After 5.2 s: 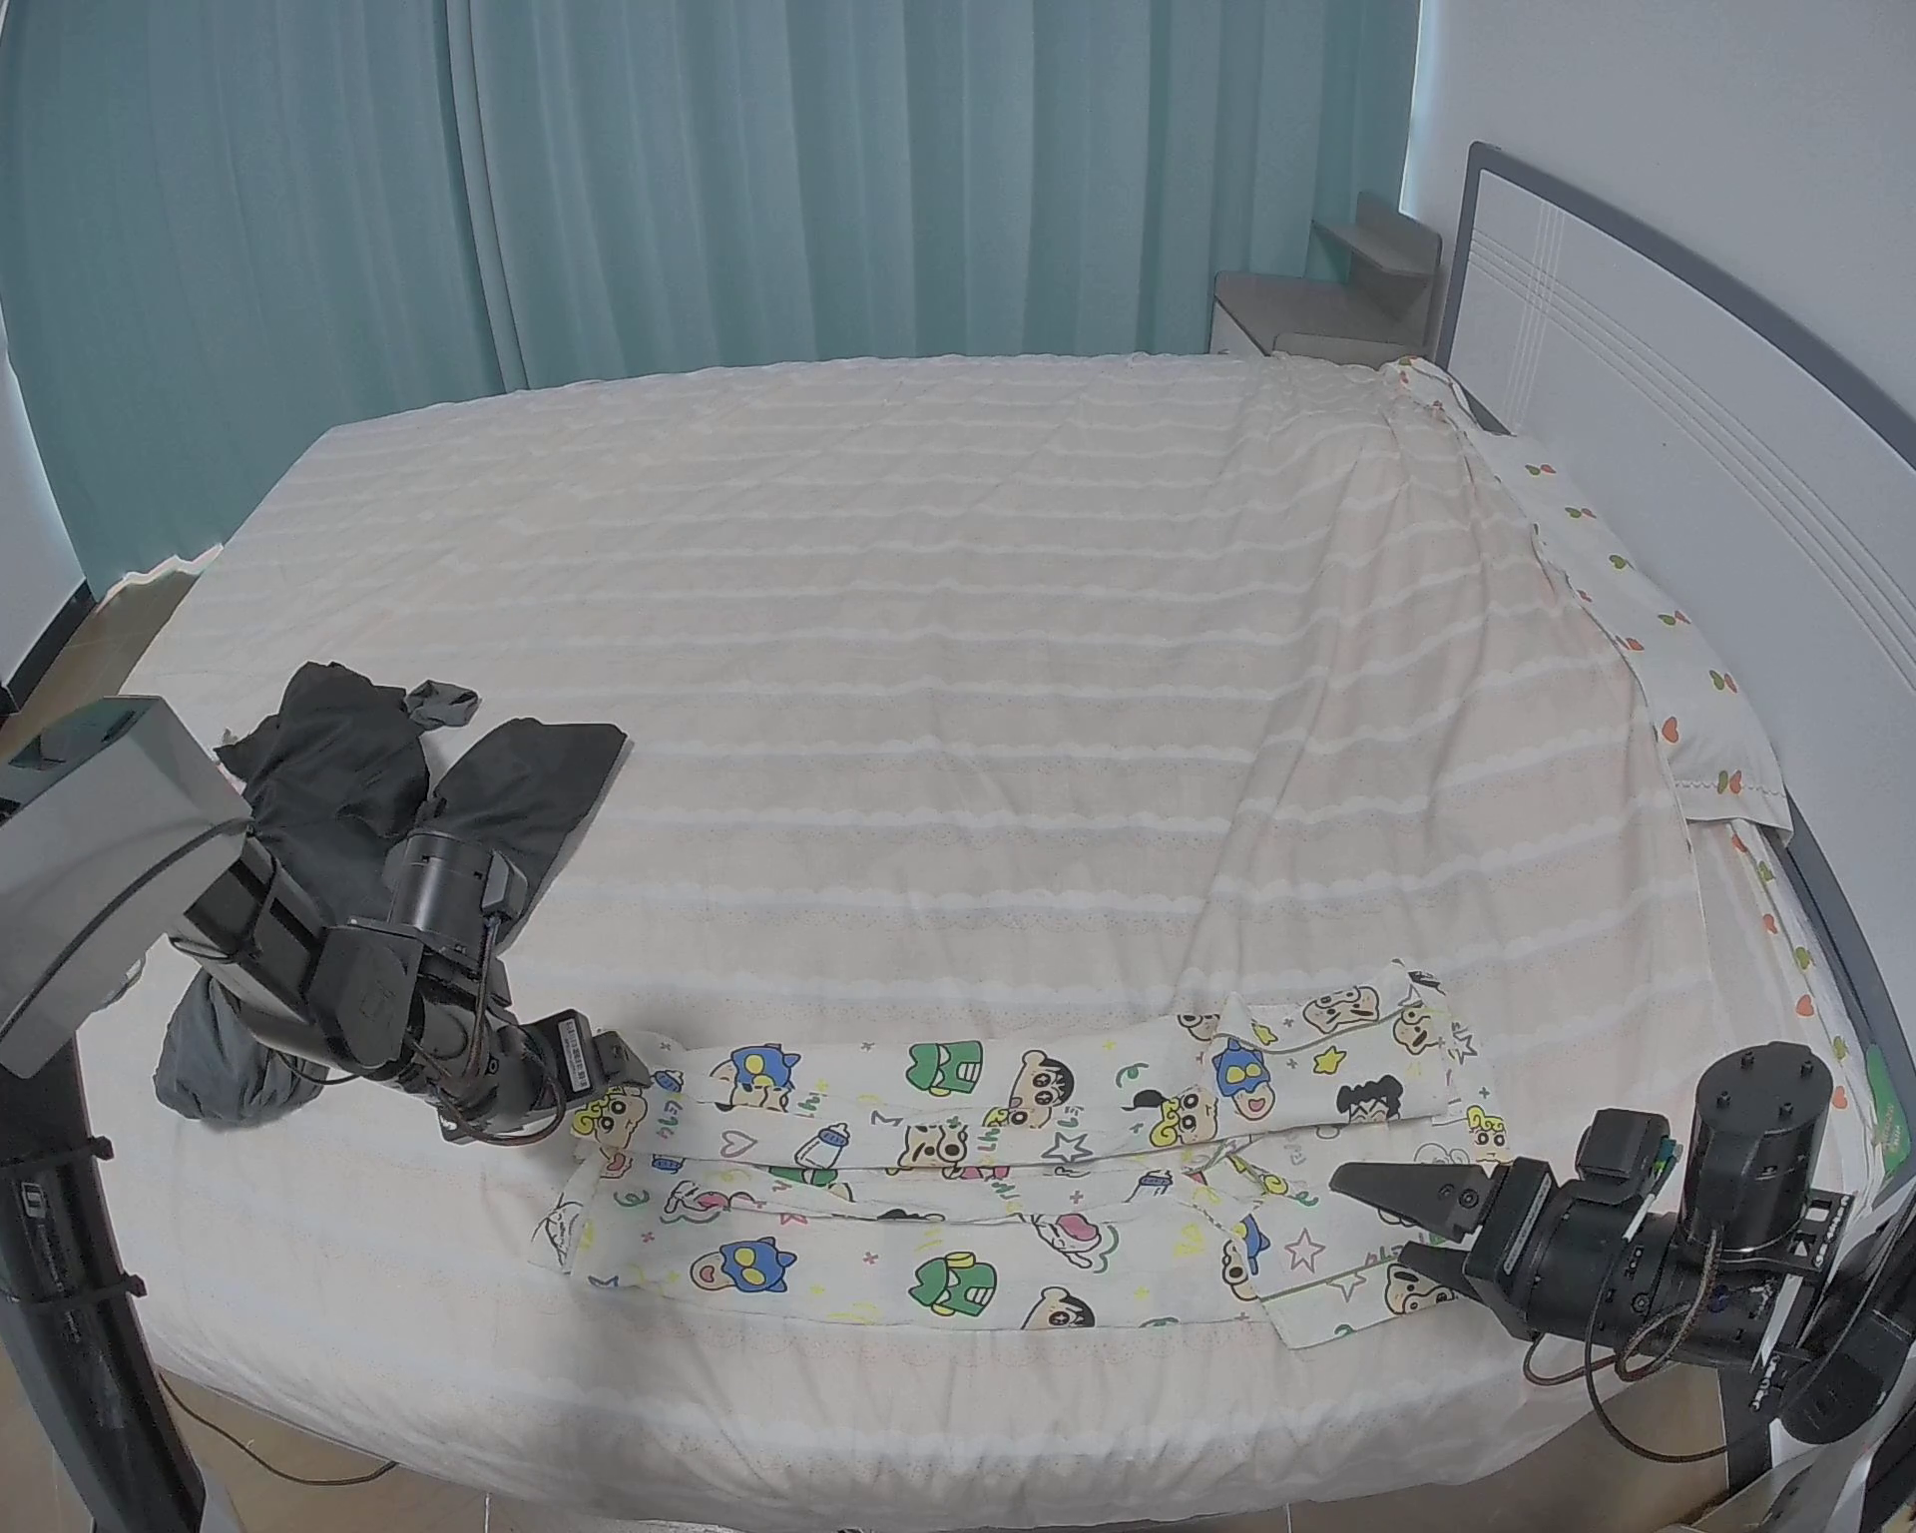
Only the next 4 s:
white cartoon-print pajama shirt: (1045, 1168) (1045, 1168) (1045, 1168) (1045, 1168) (1044, 1169) (1042, 1171) (1032, 1171) (999, 1170) (902, 1161)
robot's left gripper: (514, 1117)/(632, 1075) (478, 1129)/(594, 1089) (509, 1105)/(627, 1061) (563, 1126)/(683, 1104) (582, 1122)/(699, 1101) (639, 1148)/(688, 1141) (636, 1136)/(643, 1135) (595, 1116)/(603, 1114) (478, 1091)/(484, 1088)

